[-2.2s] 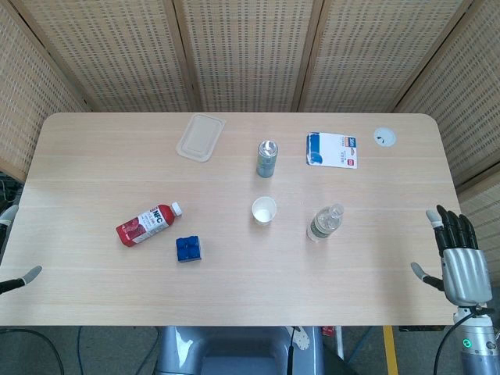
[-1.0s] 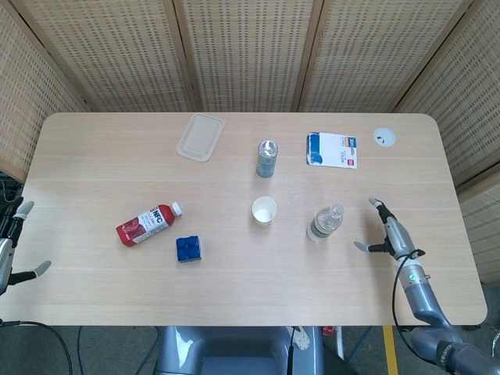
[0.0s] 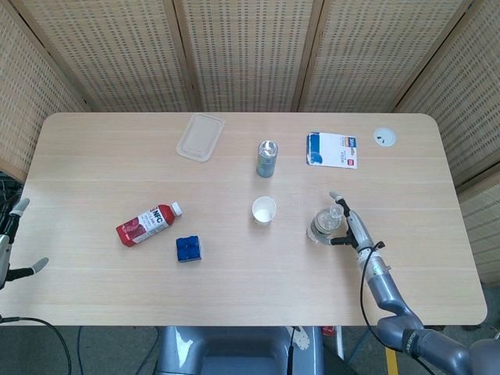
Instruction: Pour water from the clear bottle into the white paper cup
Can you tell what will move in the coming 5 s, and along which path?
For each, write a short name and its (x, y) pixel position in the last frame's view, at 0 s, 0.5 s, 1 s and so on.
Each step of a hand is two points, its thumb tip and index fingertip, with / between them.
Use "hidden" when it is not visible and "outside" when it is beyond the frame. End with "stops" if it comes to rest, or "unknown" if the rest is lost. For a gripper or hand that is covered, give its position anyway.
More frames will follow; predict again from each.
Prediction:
clear water bottle: (325, 223) (322, 224) (325, 215) (321, 205) (316, 198) stops
left robot hand: (48, 259)/(29, 199) (46, 258)/(26, 198) (45, 258)/(25, 198) (44, 257)/(24, 197) (43, 257)/(22, 197) (42, 257)/(21, 196) stops
right robot hand: (318, 238)/(330, 193) (309, 237)/(319, 194) (311, 224)/(322, 200) (315, 215)/(319, 190) (320, 209)/(317, 183) (313, 209)/(309, 183) stops

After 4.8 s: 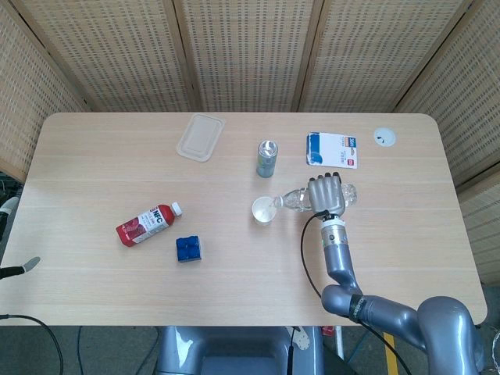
clear water bottle: (317, 198) (317, 198) (317, 197) (315, 195) (320, 189) (329, 194) (323, 200) (320, 201) (321, 203) (325, 205) (328, 205)
left robot hand: (40, 258)/(18, 197) (39, 258)/(17, 198) (39, 258)/(17, 198) (38, 259)/(16, 198) (41, 260)/(19, 199) (44, 261)/(24, 201) (44, 262)/(25, 201) (45, 262)/(27, 202) stops
right robot hand: (313, 208)/(310, 180) (313, 208)/(310, 180) (313, 207)/(310, 180) (313, 205)/(312, 178) (311, 200)/(317, 173) (311, 202)/(329, 182) (306, 205)/(323, 185) (303, 208)/(316, 186) (306, 214)/(316, 181) (314, 218)/(327, 173) (334, 219)/(351, 175)

